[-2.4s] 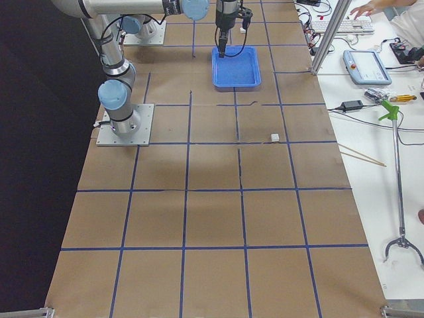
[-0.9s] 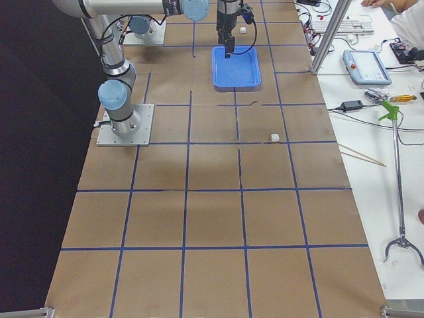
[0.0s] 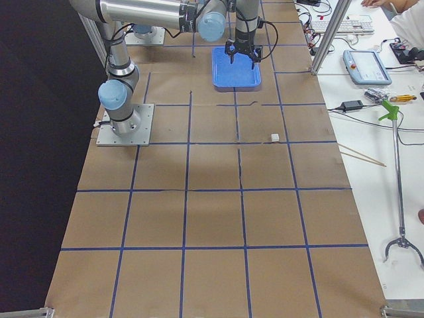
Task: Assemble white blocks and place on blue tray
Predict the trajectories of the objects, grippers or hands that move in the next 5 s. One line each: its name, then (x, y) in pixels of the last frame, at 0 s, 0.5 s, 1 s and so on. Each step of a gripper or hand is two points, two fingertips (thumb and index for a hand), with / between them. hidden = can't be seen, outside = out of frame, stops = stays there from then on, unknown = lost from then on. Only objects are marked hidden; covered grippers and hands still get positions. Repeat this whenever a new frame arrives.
small white block: hidden hidden (243, 30) (240, 36) (238, 43) (234, 52) (229, 63) (229, 66) (229, 67) hidden hidden
robot's left gripper: (241, 23)/(241, 31) (241, 25)/(242, 34) (242, 28)/(242, 32) (244, 29)/(243, 32) (240, 40)/(237, 42) (235, 52)/(229, 52) (231, 62)/(225, 62) (232, 65)/(226, 66) (235, 66)/(224, 66) (238, 49)/(223, 50) (231, 14)/(216, 15)
robot's right gripper: (232, 61)/(251, 67) (249, 78)/(270, 79) (264, 103)/(285, 102) (268, 123)/(287, 123) (265, 132)/(283, 132) (264, 137)/(282, 136) (268, 137)/(278, 136) (271, 137)/(278, 136) (274, 131)/(281, 131) (267, 117)/(274, 116) (255, 96)/(262, 95)

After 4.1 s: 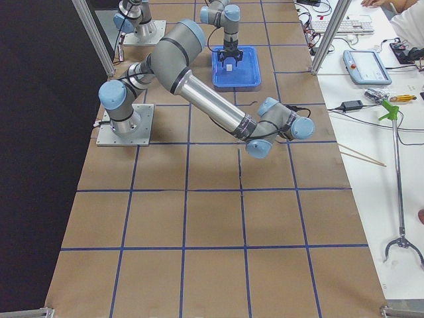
human hand: (372, 7)/(362, 6) (372, 9)/(364, 7) (372, 10)/(365, 7) (371, 11)/(366, 8) (370, 11)/(364, 8) (372, 11)/(366, 8) (375, 10)/(369, 7) (378, 10)/(373, 7) (381, 10)/(375, 7) (384, 11)/(376, 8) (378, 11)/(370, 8)
robot's left gripper: (236, 65)/(223, 65) (238, 42)/(223, 43) (231, 9)/(215, 11) outside outside outside outside outside outside outside outside
robot's right gripper: (274, 130)/(281, 129) (264, 113)/(271, 112) (254, 93)/(261, 92) (247, 78)/(254, 78) (239, 69)/(245, 69) (230, 70)/(236, 70) (226, 70)/(232, 70) stops

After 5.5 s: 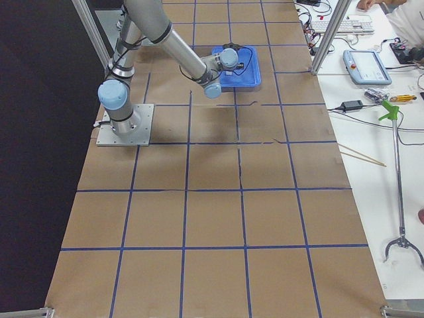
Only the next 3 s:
robot's left gripper: outside outside outside/(232, 0) outside outside outside outside
robot's right gripper: (224, 67)/(237, 68) (227, 64)/(242, 67) (227, 62)/(242, 69) (229, 61)/(242, 72) (228, 54)/(237, 68) (226, 43)/(229, 57) (225, 39)/(226, 53)

